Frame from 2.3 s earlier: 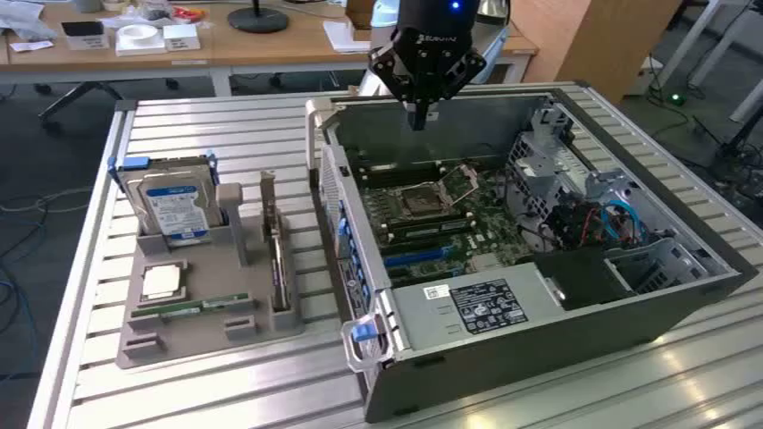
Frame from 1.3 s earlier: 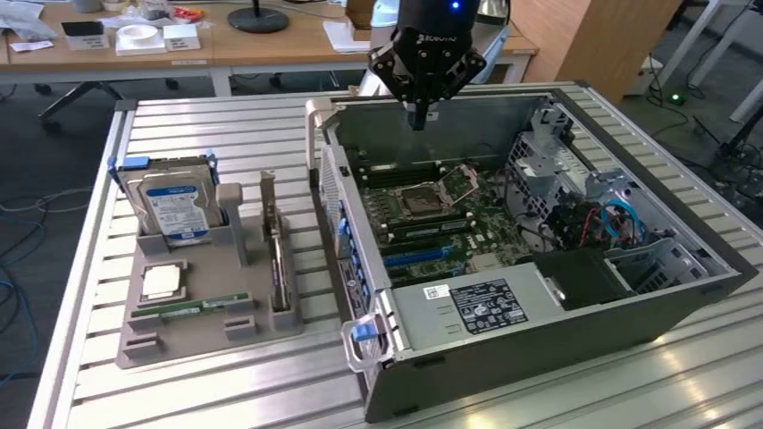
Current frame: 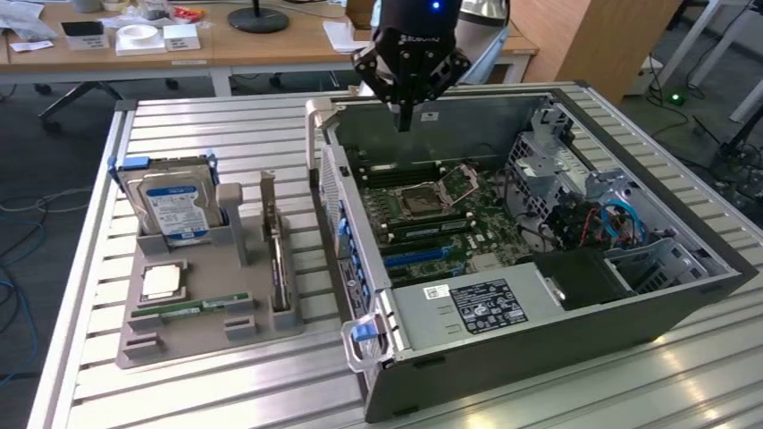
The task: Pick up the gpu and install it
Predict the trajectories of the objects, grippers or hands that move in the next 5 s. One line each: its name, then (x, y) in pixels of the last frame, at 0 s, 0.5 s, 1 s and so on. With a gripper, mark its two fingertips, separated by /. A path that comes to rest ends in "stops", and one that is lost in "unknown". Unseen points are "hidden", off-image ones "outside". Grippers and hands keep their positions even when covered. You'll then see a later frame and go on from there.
gripper: (402, 128)/(401, 128) (391, 129)/(391, 129) (380, 130)/(380, 130) (369, 131)/(368, 131) (358, 133)/(358, 133) (347, 134)/(346, 134) (335, 135)/(334, 135) (323, 136)/(323, 136) (311, 138)/(310, 138) (298, 140)/(298, 140) (287, 142)/(286, 142)

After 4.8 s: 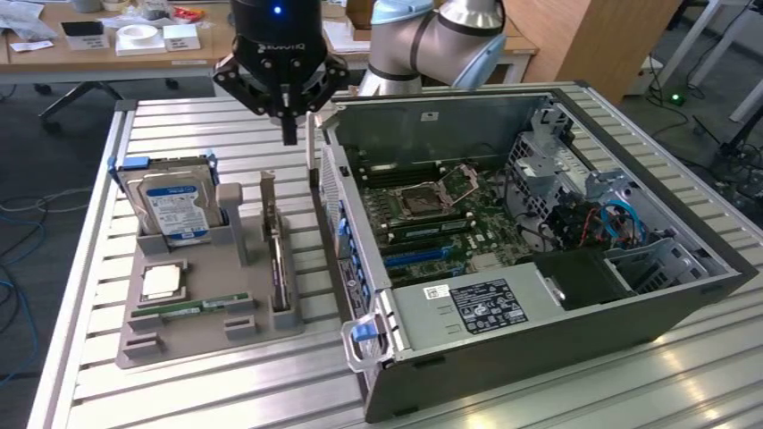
gripper: (291, 141)/(291, 141) (281, 143)/(281, 143) (273, 145)/(272, 145) (266, 146)/(265, 146) (260, 147)/(260, 147) (260, 147)/(259, 147) (260, 149)/(259, 149) (260, 154)/(260, 154) (261, 162)/(261, 162) (262, 169)/(261, 170) (263, 175)/(262, 175)

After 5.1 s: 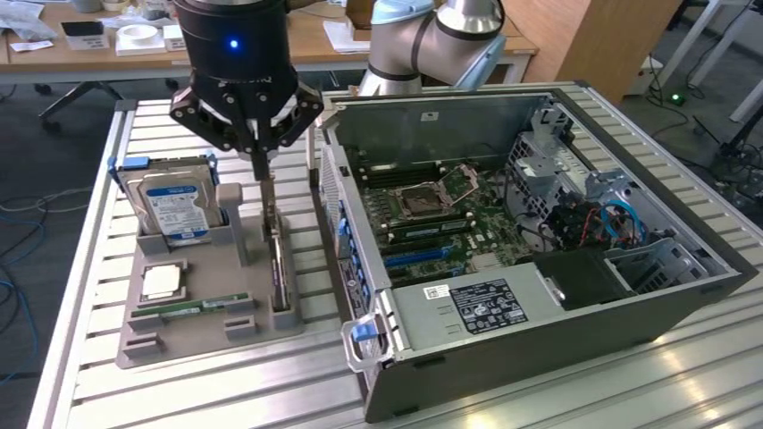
gripper: (263, 176)/(262, 176) (262, 178)/(261, 178) (261, 181)/(261, 181) (261, 181)/(261, 181) (261, 181)/(261, 181) (261, 181)/(260, 181) (270, 180)/(251, 182) (277, 179)/(244, 182) (277, 183)/(245, 185) (278, 189)/(246, 192) (279, 195)/(247, 198)

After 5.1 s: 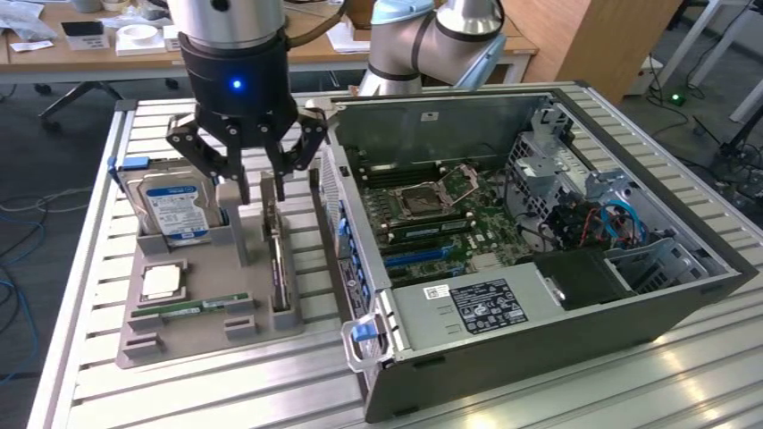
gripper: (279, 196)/(248, 199) (280, 202)/(249, 205) (280, 208)/(250, 210) (281, 213)/(251, 216) (281, 218)/(252, 221) (282, 222)/(253, 225) (282, 226)/(253, 228) (283, 230)/(254, 233) (283, 233)/(255, 236) (283, 237)/(256, 240) (284, 240)/(256, 243)

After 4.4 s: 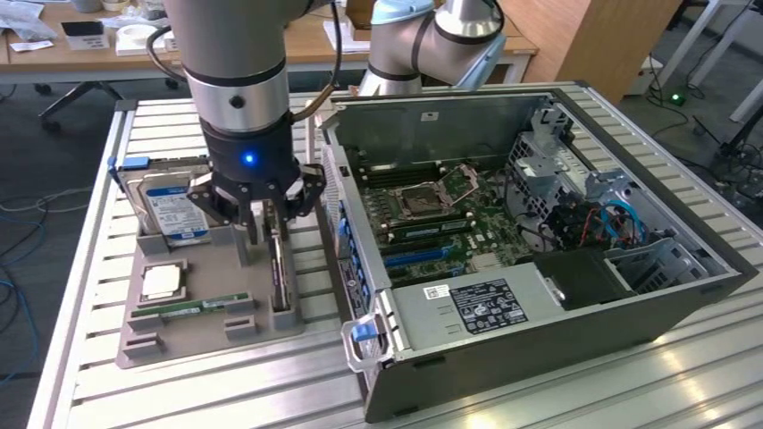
gripper: (283, 236)/(255, 239) (284, 240)/(256, 243) (284, 242)/(256, 245) (286, 242)/(259, 245) (287, 244)/(261, 247) (288, 249)/(261, 252) (289, 253)/(263, 256) stops

